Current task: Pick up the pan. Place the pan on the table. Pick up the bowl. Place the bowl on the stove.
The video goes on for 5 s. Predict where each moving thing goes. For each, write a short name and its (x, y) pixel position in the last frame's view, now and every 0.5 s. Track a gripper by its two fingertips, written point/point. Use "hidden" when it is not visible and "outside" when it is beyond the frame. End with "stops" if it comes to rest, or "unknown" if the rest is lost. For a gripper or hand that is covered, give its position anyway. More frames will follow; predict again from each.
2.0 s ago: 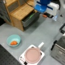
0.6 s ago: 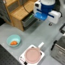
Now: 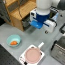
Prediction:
gripper: (37, 27)/(45, 32) (36, 31)/(44, 36) (38, 34)/(46, 40) (38, 37)/(45, 43) (37, 39)/(45, 44) (37, 40)/(44, 45) (35, 43)/(42, 48) (35, 43)/(42, 49) (35, 43)/(42, 49) (36, 43)/(43, 48) (36, 43)/(43, 48)

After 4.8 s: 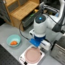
pink pan with white handle: (33, 54) (33, 54) (32, 54) (32, 53) (32, 52) (31, 50) (30, 47) (31, 44) (34, 42) (37, 39) (40, 37)
gripper: (36, 43)/(43, 48) (36, 43)/(43, 48) (38, 45)/(41, 46) (39, 45)/(40, 46) (39, 44)/(40, 45) (38, 41)/(40, 42) (36, 37)/(38, 38) (36, 35)/(38, 36) (39, 32)/(41, 33) (42, 30)/(43, 31) (44, 28)/(46, 29)

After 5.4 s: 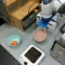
pink pan with white handle: (41, 35) (41, 35) (41, 37) (41, 37) (41, 38) stops
gripper: (45, 27)/(47, 28) (45, 28)/(47, 29) (45, 30)/(46, 30) (45, 30)/(46, 31) (45, 31)/(46, 31) (43, 30)/(48, 33) (42, 29)/(49, 33) (42, 28)/(49, 31) (42, 25)/(49, 29) (40, 24)/(47, 27) (39, 22)/(46, 26)

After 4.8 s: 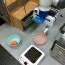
gripper: (39, 23)/(46, 27) (38, 22)/(45, 26) (35, 20)/(43, 24) (30, 18)/(37, 23) (24, 18)/(32, 23) (15, 21)/(22, 25) (9, 22)/(17, 26) (7, 25)/(14, 30) (5, 28)/(12, 32) (6, 32)/(12, 36) (7, 34)/(13, 38)

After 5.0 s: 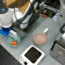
teal bowl: (14, 41) (14, 41) (14, 41) (14, 41) (14, 41) (14, 41) (14, 41) (15, 41) (15, 39) (16, 39) (16, 39)
orange toy carrot: (14, 43) (14, 43) (14, 43) (14, 43) (14, 43) (15, 43) (15, 43) (15, 43) (16, 42) (16, 41) (17, 41)
gripper: (7, 34)/(13, 38) (7, 34)/(13, 38) (7, 34)/(13, 38) (8, 36)/(14, 40) (9, 36)/(13, 40) (10, 38)/(11, 39) (10, 38)/(11, 38) (11, 38)/(11, 38) (11, 36)/(11, 36) (11, 35)/(11, 36) (11, 35)/(12, 35)

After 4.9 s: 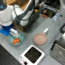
teal bowl: (16, 38) (17, 40) (19, 44) (22, 46) (26, 49) (28, 52) (29, 53) (32, 55) (32, 55) (32, 55) (32, 54)
orange toy carrot: (16, 41) (17, 43) (20, 47) (23, 50) (26, 53) (28, 55) (30, 56) (32, 58) (32, 58) (32, 58) (32, 58)
gripper: (11, 35)/(11, 35) (12, 36)/(12, 36) (15, 39)/(15, 39) (19, 43)/(19, 43) (21, 44)/(21, 45) (23, 47)/(24, 47) (24, 48)/(24, 48) (27, 50)/(27, 51) (27, 51)/(28, 51) (27, 50)/(27, 50) (28, 49)/(28, 50)

